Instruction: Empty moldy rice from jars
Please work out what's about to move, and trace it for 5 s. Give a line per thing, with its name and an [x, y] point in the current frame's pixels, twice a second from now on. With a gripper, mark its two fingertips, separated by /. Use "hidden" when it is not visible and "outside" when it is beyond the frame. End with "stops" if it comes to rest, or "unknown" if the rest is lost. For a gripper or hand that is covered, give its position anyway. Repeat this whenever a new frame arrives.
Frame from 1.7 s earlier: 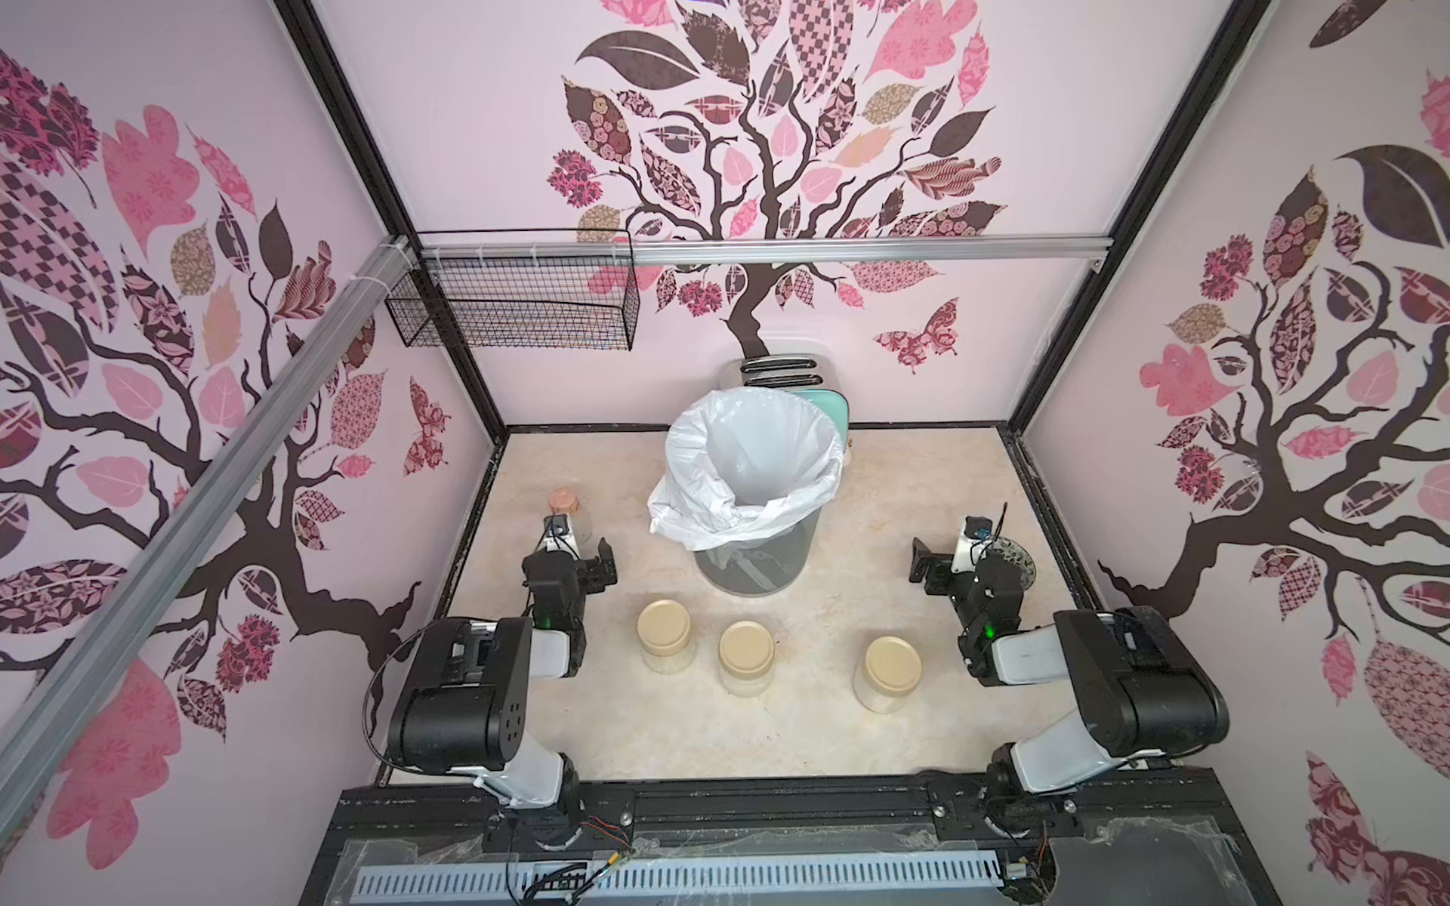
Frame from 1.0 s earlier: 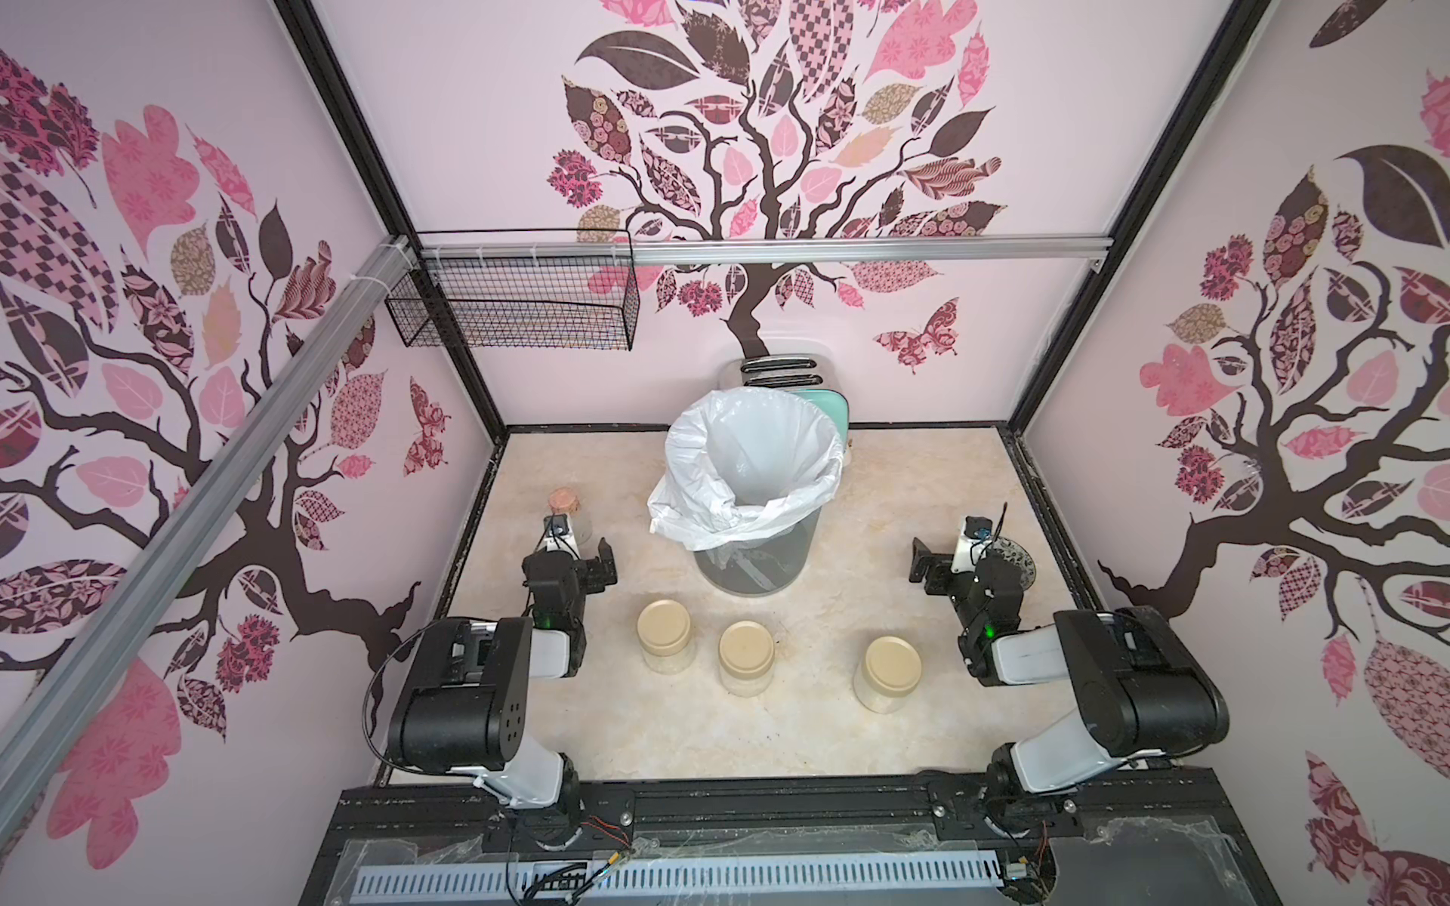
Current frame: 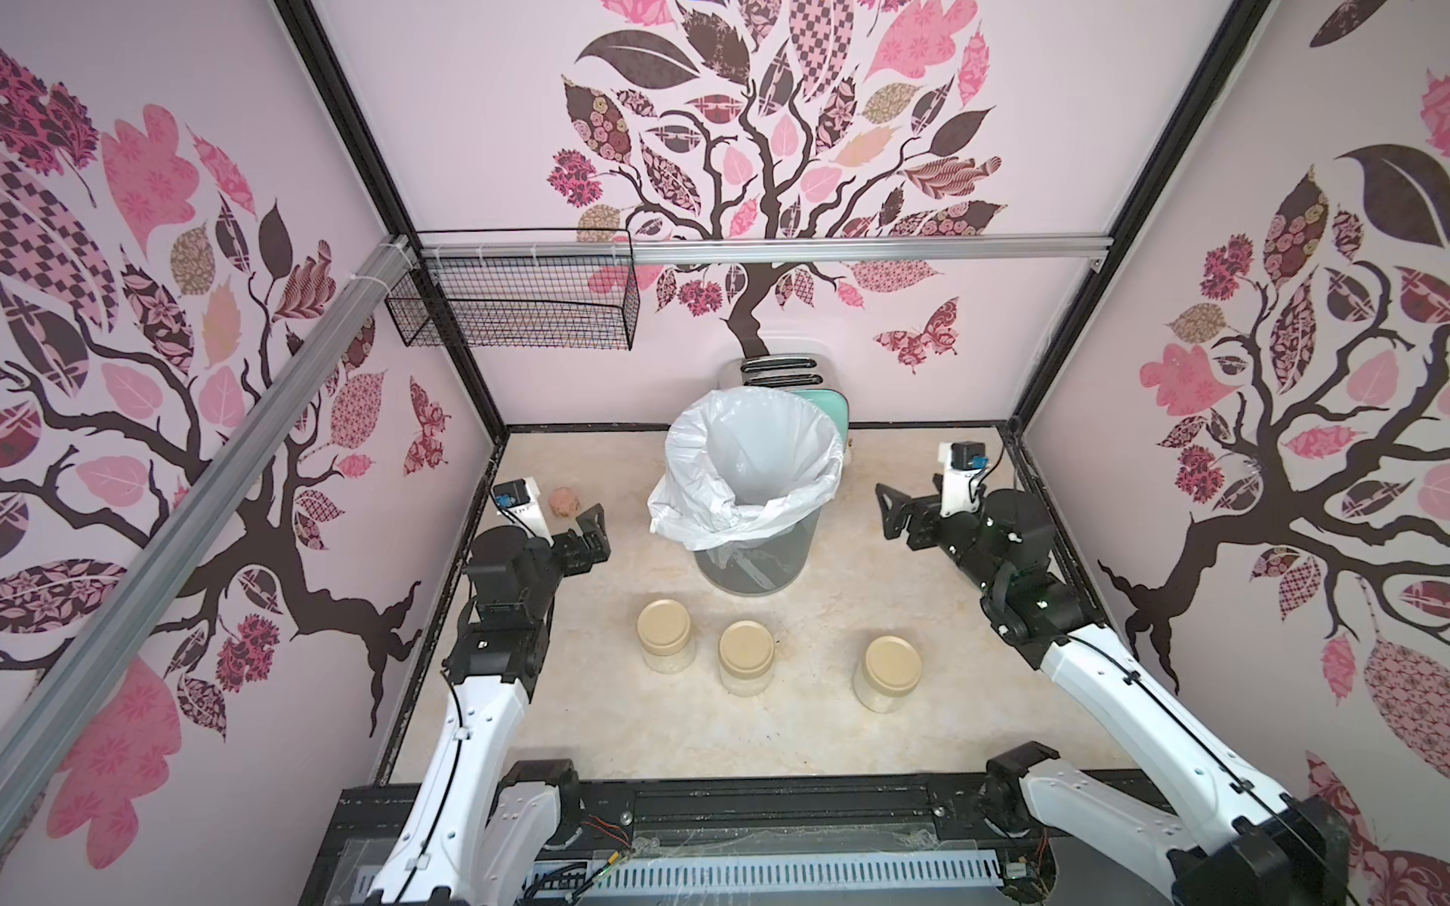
glass jar of rice: [745, 664] [745, 664] [745, 664] [745, 664] [745, 664] [745, 664] [743, 661] [762, 643] [778, 631] [795, 625] [795, 625]
beige jar lid: [745, 648] [745, 648] [745, 648] [745, 648] [745, 648] [745, 648] [743, 646] [765, 626] [786, 612] [809, 605] [809, 602]
robot's left gripper: [545, 520]/[602, 508] [576, 567]/[626, 553] [580, 568]/[630, 554] [582, 576]/[630, 561] [586, 578]/[633, 563] [586, 580]/[633, 565] [587, 581]/[633, 565] [591, 578]/[637, 565] [638, 572]/[685, 583] [708, 597]/[748, 638] [741, 608]/[773, 660]
robot's right gripper: [878, 487]/[933, 478] [787, 621]/[830, 586] [742, 658]/[781, 614] [718, 664]/[756, 617] [722, 668]/[758, 619] [722, 668]/[756, 624] [721, 664]/[756, 622] [739, 654]/[776, 618] [754, 621]/[793, 592] [785, 605]/[824, 585] [786, 609]/[823, 589]

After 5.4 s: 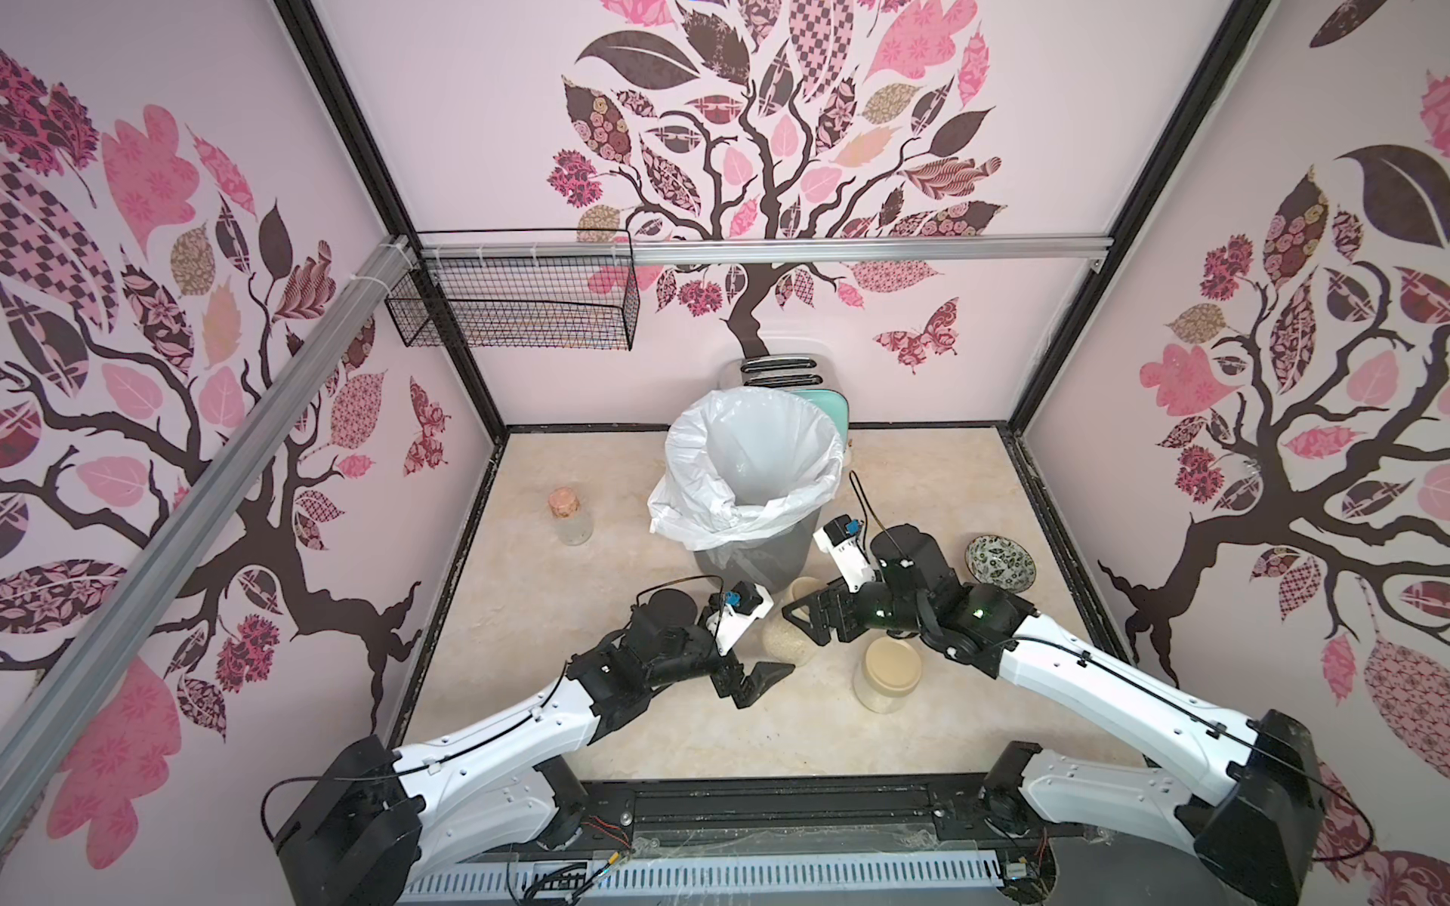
glass jar of rice: [793, 625] [788, 627] [786, 628] [783, 629] [774, 629] [758, 626] stops
beige jar lid: [809, 602] [807, 605] [805, 604] [803, 603] [795, 604] [780, 606] stops
robot's left gripper: [763, 616]/[793, 669] [777, 611]/[808, 660] [784, 605]/[816, 654] [786, 606]/[815, 650] [780, 608]/[810, 653] [755, 624]/[786, 666] [749, 613]/[780, 658] [755, 621]/[783, 670] stops
robot's right gripper: [785, 610]/[821, 591] [784, 611]/[819, 592] [781, 607]/[814, 590] [780, 604]/[812, 590] [778, 606]/[808, 592] [775, 617]/[805, 594] [783, 618]/[811, 587] [776, 622]/[799, 586] [772, 624]/[796, 590] [772, 625]/[794, 592] [776, 641]/[786, 598]

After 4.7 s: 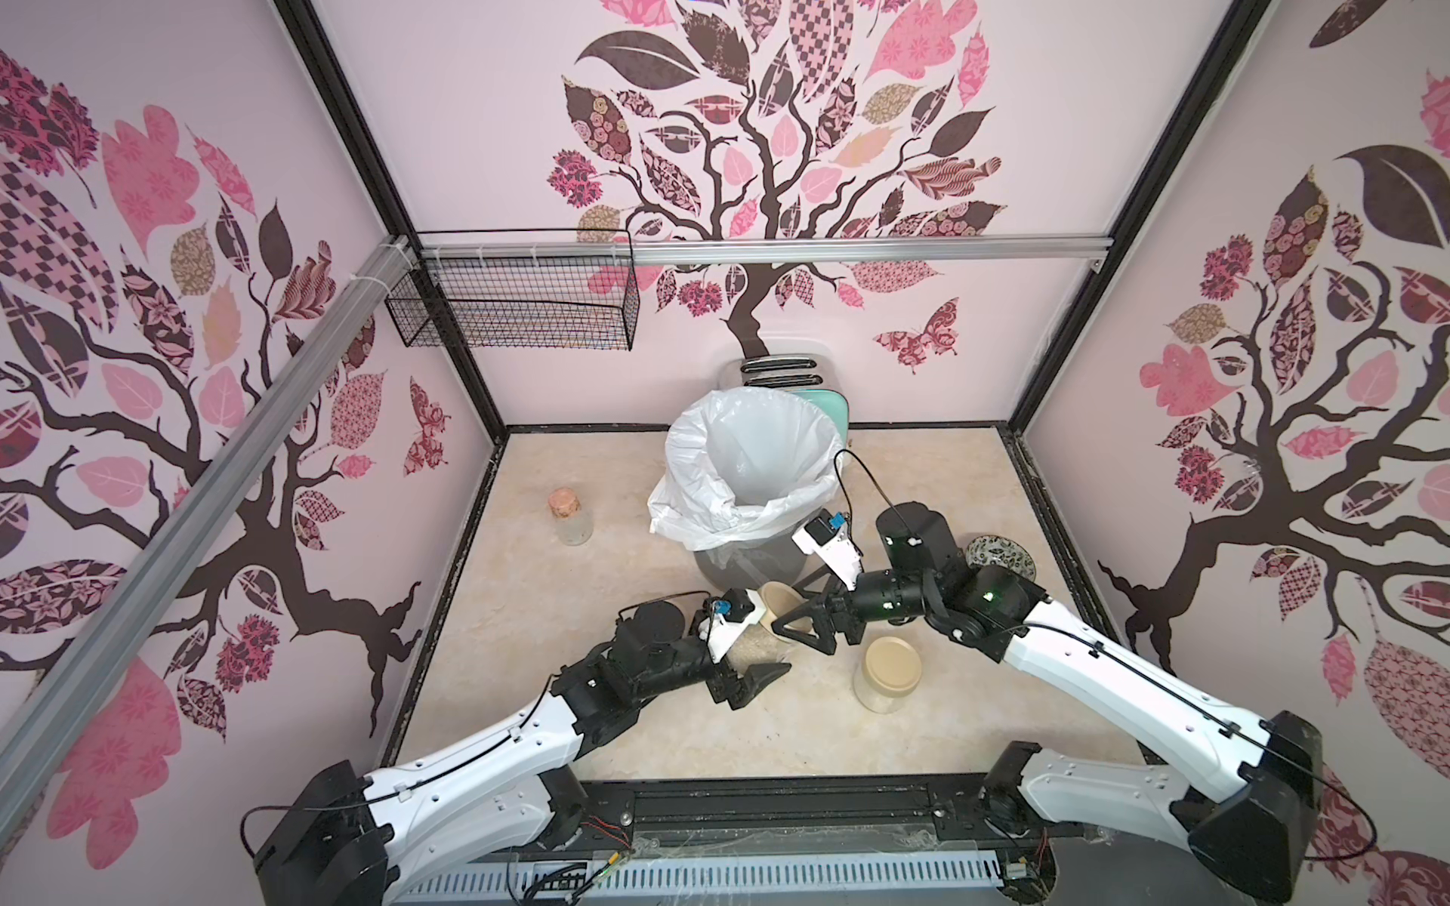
robot's right gripper: [773, 629]/[792, 594] [779, 648]/[783, 599] [782, 666]/[778, 600] [788, 660]/[792, 596] [788, 643]/[801, 586] [776, 638]/[792, 587] [779, 631]/[801, 582] [794, 631]/[820, 585] [784, 633]/[801, 584] [764, 628]/[784, 580] [764, 627]/[780, 585]

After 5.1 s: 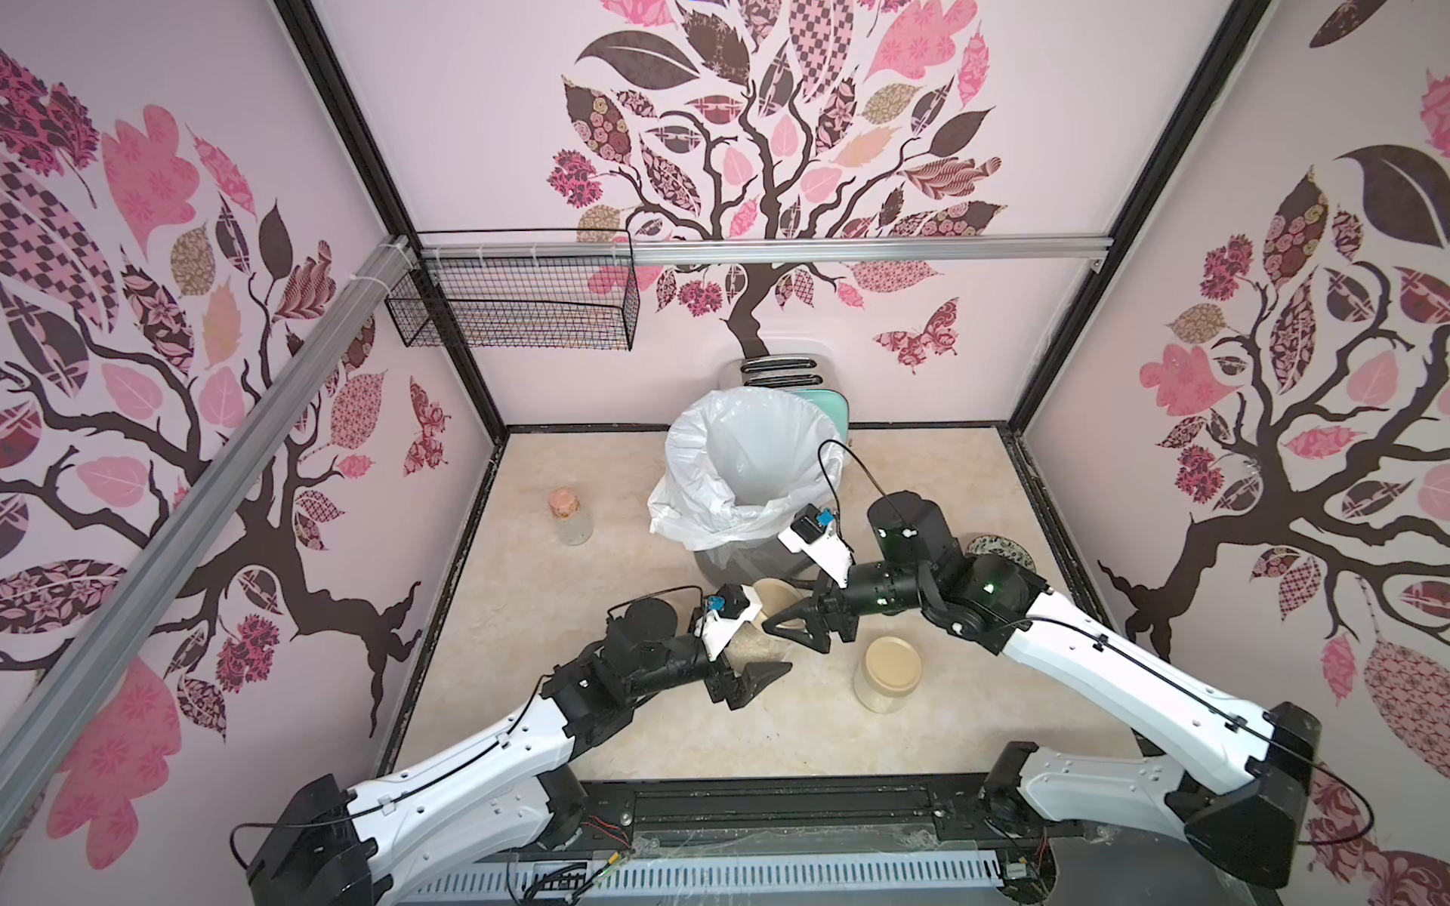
robot's right gripper: [764, 628]/[780, 585] [775, 649]/[776, 595] [784, 668]/[772, 601] [786, 646]/[791, 583] [771, 627]/[793, 575] [759, 624]/[786, 577] [760, 629]/[778, 583] [779, 648]/[774, 589] [784, 662]/[769, 589] [800, 648]/[800, 572] [782, 618]/[800, 563]

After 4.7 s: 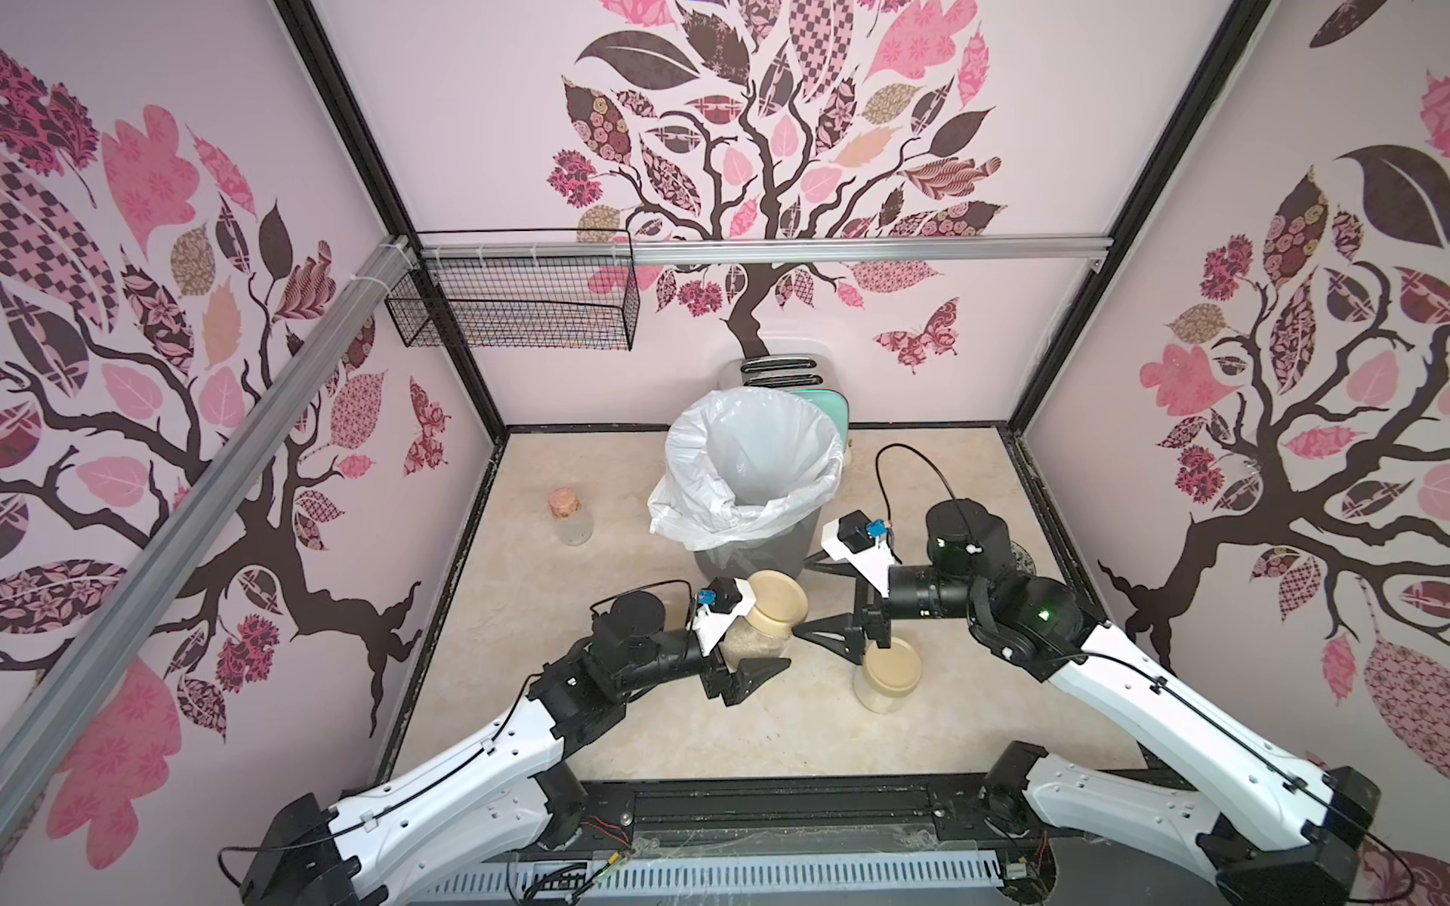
robot's right gripper: [794, 630]/[804, 565] [765, 604]/[793, 554] [763, 607]/[795, 563] [758, 616]/[789, 570] [754, 627]/[780, 581] [761, 630]/[775, 579] [776, 655]/[765, 592] [782, 657]/[766, 591] [784, 655]/[771, 580] [792, 618]/[805, 558] [756, 608]/[786, 565]

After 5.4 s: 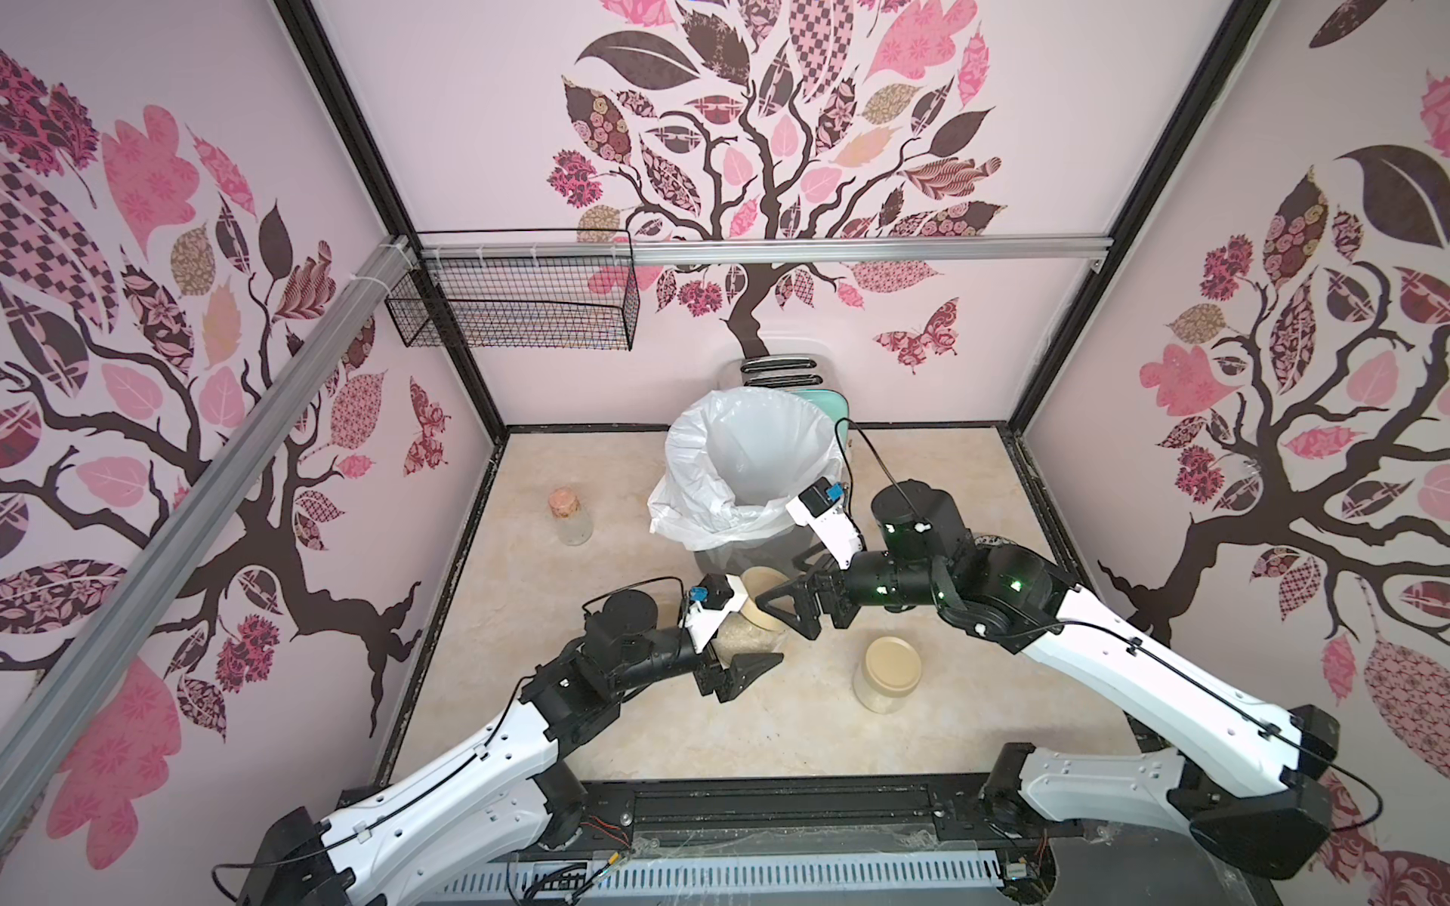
beige jar lid: [764, 598] [766, 596] [764, 593] [764, 601] [766, 607] [768, 605] [774, 596] [803, 573] [855, 545] [873, 552] [884, 566]
robot's right gripper: [757, 603]/[792, 564] [752, 614]/[785, 577] [750, 613]/[777, 579] [762, 627]/[769, 581] [769, 638]/[759, 584] [775, 637]/[763, 580] [783, 625]/[768, 570] [804, 590]/[797, 539] [847, 561]/[862, 523] [861, 567]/[890, 549] [868, 576]/[903, 563]

